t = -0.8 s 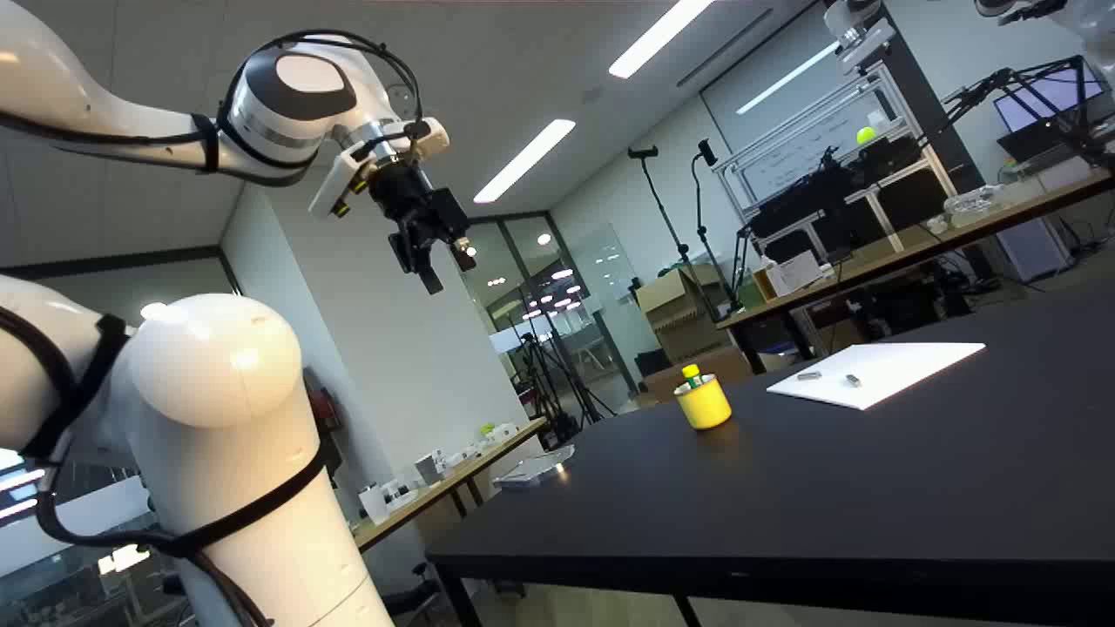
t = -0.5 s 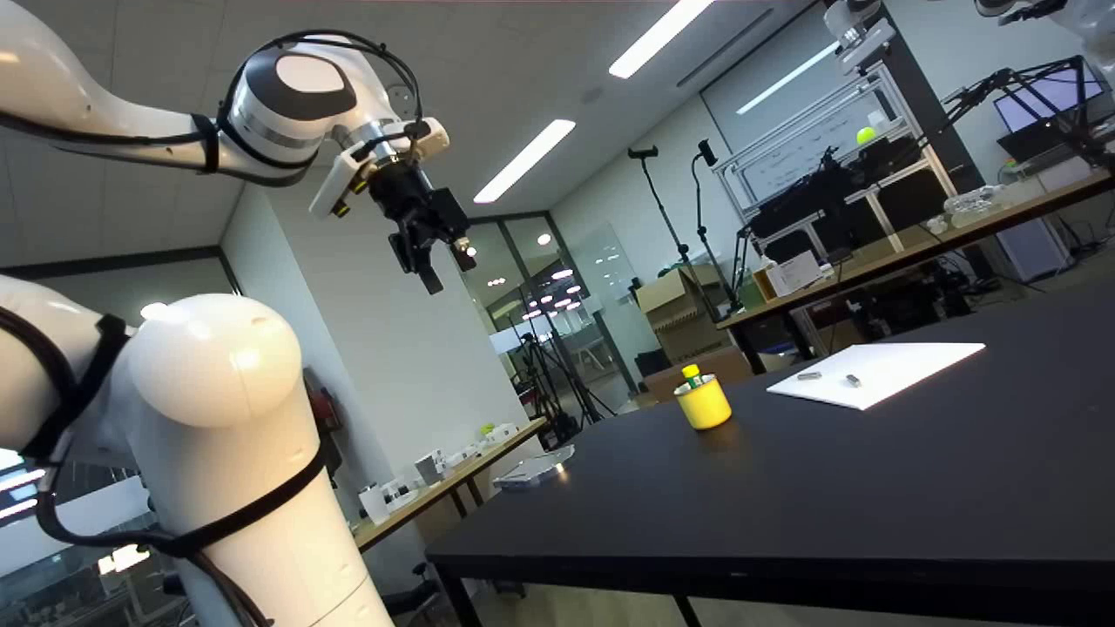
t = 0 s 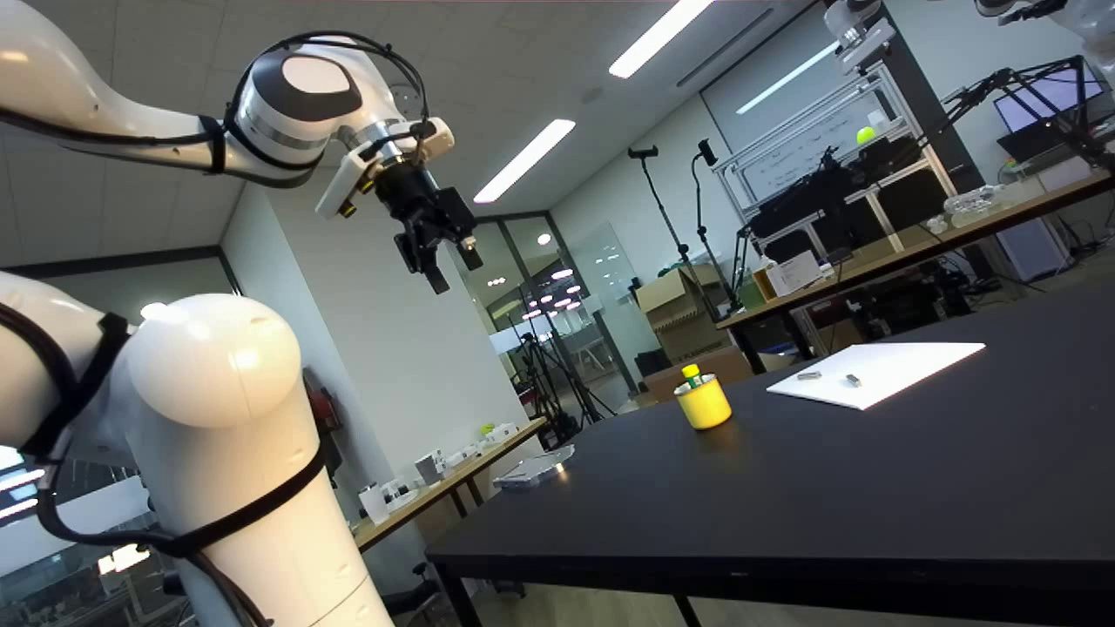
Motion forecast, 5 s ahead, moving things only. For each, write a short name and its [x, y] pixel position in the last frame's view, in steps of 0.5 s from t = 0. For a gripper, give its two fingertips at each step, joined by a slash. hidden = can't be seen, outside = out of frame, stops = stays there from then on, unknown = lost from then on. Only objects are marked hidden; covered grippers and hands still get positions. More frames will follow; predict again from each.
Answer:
gripper: [477, 267]/[446, 289] [565, 269]/[526, 289] [645, 266]/[601, 288] [673, 281]/[630, 299] [675, 279]/[632, 297] [698, 268]/[656, 290] [709, 297]/[669, 316] [707, 327]/[668, 344] [709, 350]/[670, 364] [711, 363]/[671, 376] [707, 374]/[683, 381]

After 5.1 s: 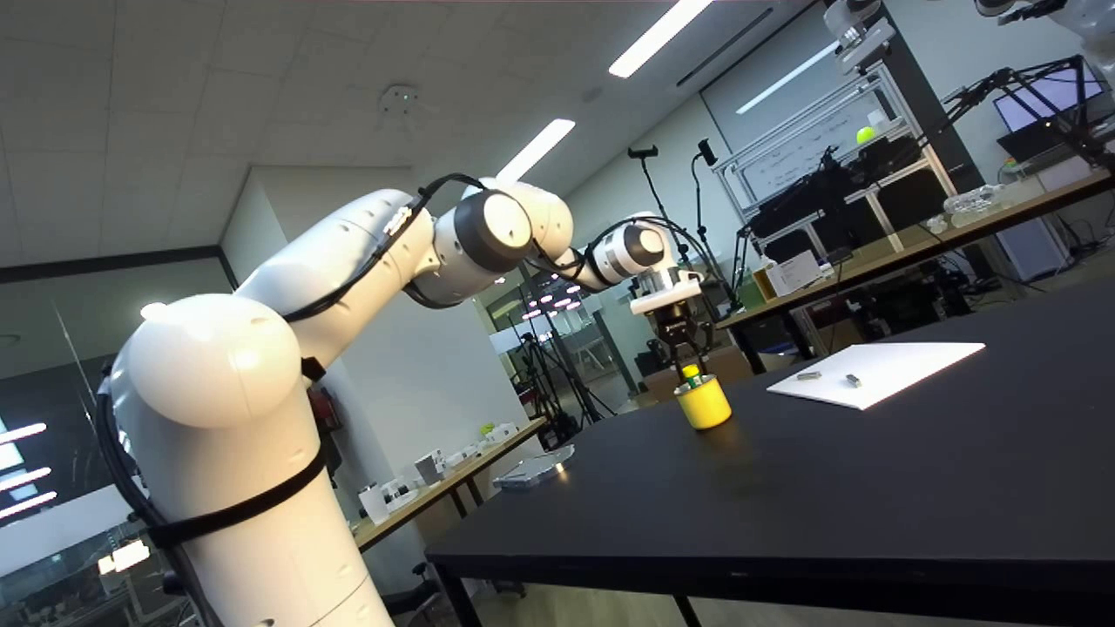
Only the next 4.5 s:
green and yellow glue stick: [700, 394] [697, 373] [694, 353] [695, 336] [701, 333] [720, 358] [739, 392] [751, 409] [754, 415] [756, 421]
gripper: [705, 374]/[684, 381] [702, 365]/[686, 369] [695, 331]/[680, 335] [689, 310]/[674, 316] [701, 307]/[685, 313] [721, 334]/[704, 340] [742, 368]/[723, 374] [754, 383]/[734, 388] [757, 389]/[737, 395] [757, 393]/[737, 398]

